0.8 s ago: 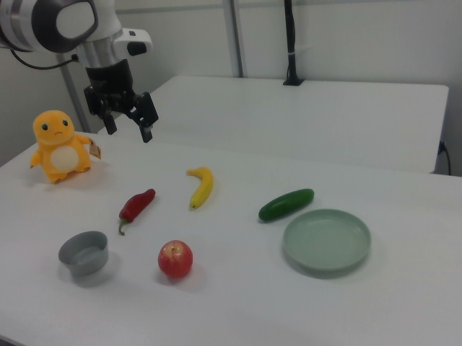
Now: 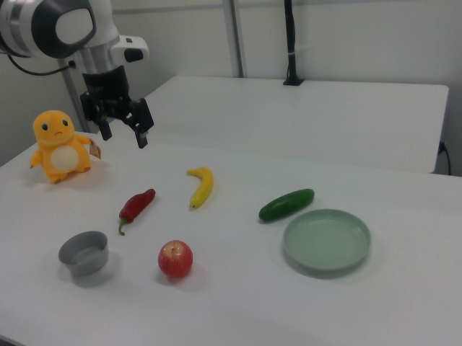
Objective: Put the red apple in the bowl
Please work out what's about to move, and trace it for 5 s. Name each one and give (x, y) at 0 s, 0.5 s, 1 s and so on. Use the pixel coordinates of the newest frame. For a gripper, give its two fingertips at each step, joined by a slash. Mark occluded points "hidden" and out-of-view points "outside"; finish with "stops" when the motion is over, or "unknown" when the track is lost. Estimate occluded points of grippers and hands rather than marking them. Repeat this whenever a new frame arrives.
red apple: (175, 259) (175, 259) (175, 259) (175, 259) (175, 259) (166, 248) (155, 234) (145, 221) (117, 222) (87, 225) (82, 238)
robot gripper: (107, 139)/(143, 146) (125, 174)/(160, 182) (143, 209)/(178, 217) (154, 234)/(188, 242) (157, 246)/(190, 254) (149, 237)/(181, 246) (138, 225)/(170, 234) (128, 212)/(158, 222) (100, 214)/(130, 223) (71, 217)/(99, 225) (67, 230)/(94, 238)

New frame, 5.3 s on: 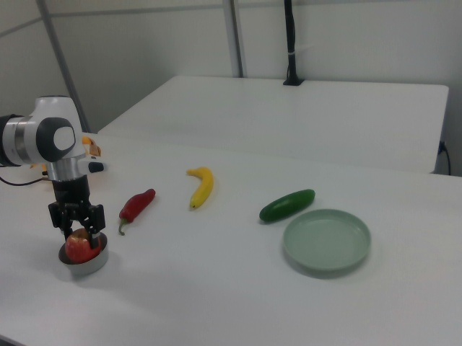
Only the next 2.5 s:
robot gripper: (69, 239)/(95, 247) (68, 237)/(96, 244) (71, 227)/(101, 231) (83, 190)/(112, 196) (97, 156)/(126, 163) (119, 146)/(156, 152)

